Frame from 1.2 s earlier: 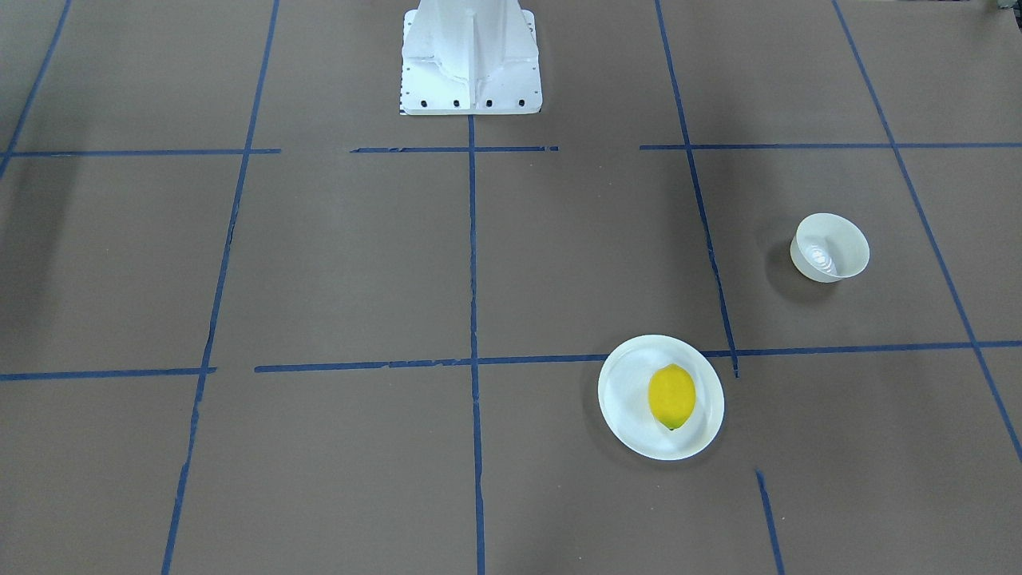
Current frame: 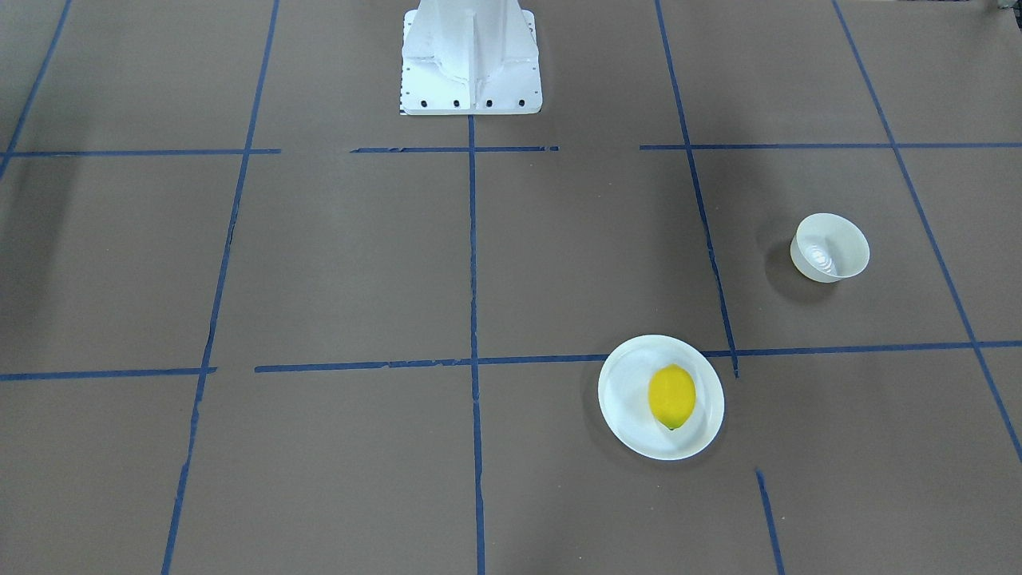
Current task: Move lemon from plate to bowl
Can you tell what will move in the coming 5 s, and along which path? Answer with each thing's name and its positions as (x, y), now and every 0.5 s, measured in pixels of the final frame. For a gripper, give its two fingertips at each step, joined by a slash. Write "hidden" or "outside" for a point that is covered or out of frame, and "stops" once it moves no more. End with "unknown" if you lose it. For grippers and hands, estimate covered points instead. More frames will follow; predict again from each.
yellow lemon: (672, 396) (672, 396) (672, 396) (672, 396) (672, 397) (671, 398) (673, 398) (718, 383) (772, 334) (829, 270) (853, 241)
robot's left gripper: outside (909, 259)/(850, 249) (791, 333)/(729, 326) (738, 386)/(677, 381) (709, 400)/(648, 396) (694, 400)/(636, 394) (682, 400)/(641, 396) (721, 401)/(679, 397) (794, 314)/(753, 308) (857, 251)/(819, 246) (863, 243)/(826, 238)

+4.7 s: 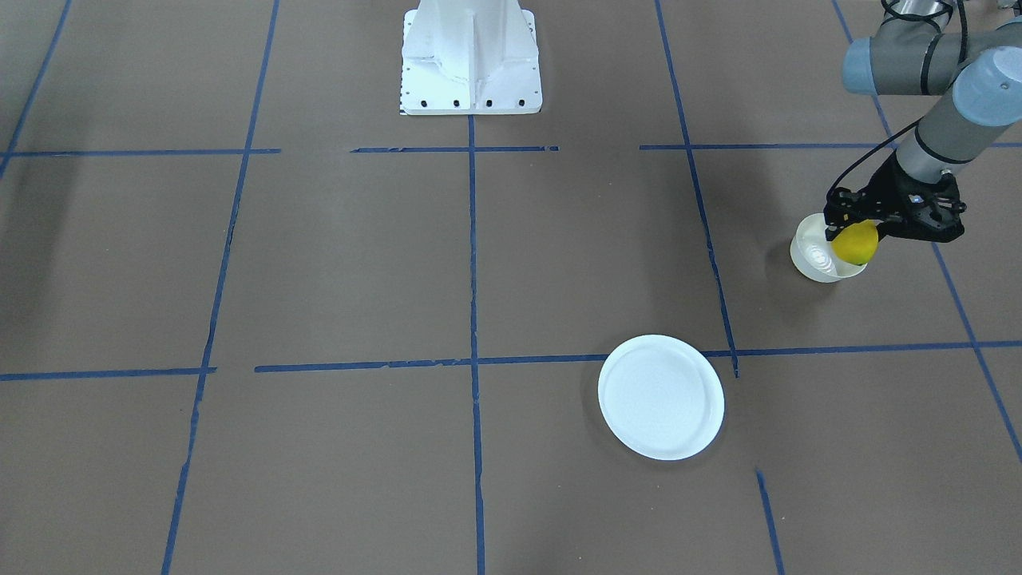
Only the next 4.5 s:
yellow lemon: (856, 241) (851, 241) (846, 241) (840, 245) stops
robot's left gripper: (864, 245)/(826, 240) (861, 243)/(823, 238) (854, 244)/(817, 239) (861, 243)/(809, 236) (862, 237)/(808, 227) (987, 239)/(925, 227) outside outside outside outside

